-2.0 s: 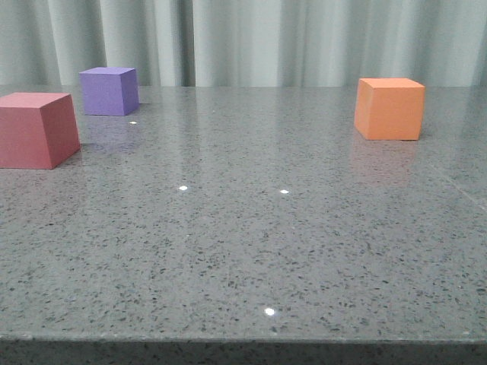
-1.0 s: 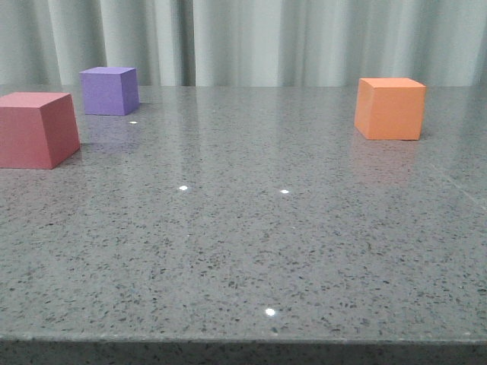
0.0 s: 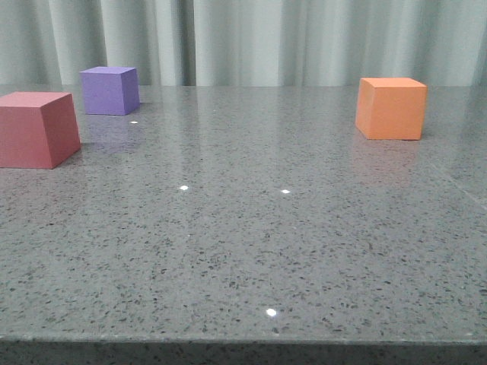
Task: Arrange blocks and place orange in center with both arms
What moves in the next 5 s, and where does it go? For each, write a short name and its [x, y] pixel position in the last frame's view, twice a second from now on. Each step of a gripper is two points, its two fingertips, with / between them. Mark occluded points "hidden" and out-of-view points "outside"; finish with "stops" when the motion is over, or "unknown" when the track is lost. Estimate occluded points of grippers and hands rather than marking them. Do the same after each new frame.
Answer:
orange block: [390, 108] [390, 108] [390, 108] [356, 104] [299, 98] [241, 92] [226, 99] [226, 104] stops
robot's right gripper: outside outside [386, 40]/[441, 45] [376, 103]/[417, 105] [292, 53]/[330, 57] [211, 80]/[250, 84] [211, 97]/[249, 101] [203, 85]/[255, 91] outside outside outside

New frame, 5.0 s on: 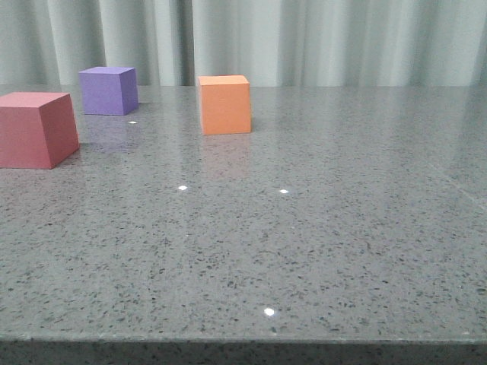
robot's left gripper: outside outside outside outside outside outside outside outside outside outside [199, 19]/[254, 8]

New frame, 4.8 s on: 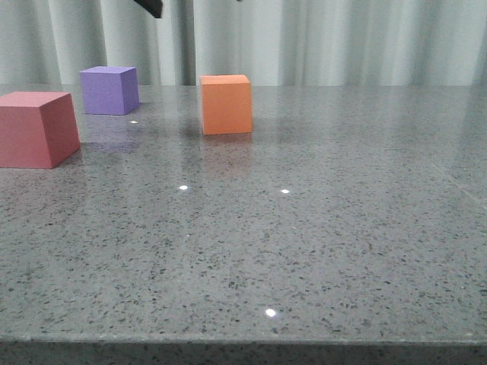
orange block: [226, 104] [226, 104] [226, 104] [226, 104] [210, 50] [168, 30] [111, 42] [67, 61] [76, 97] [79, 100] [80, 102]
robot's left gripper: outside [203, 42]/[256, 33] [203, 75]/[254, 70] [206, 99]/[252, 96] [197, 68]/[232, 69] outside [47, 10]/[81, 8] [51, 61]/[83, 59] [61, 91]/[92, 89] [64, 95]/[94, 94] [59, 101]/[100, 99]

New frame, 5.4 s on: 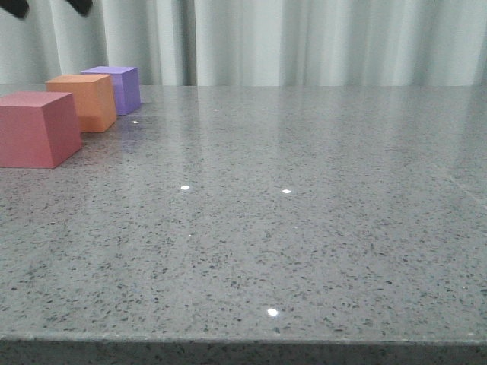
robot's left gripper: [27, 5]/[74, 1] outside outside outside outside outside outside outside stops

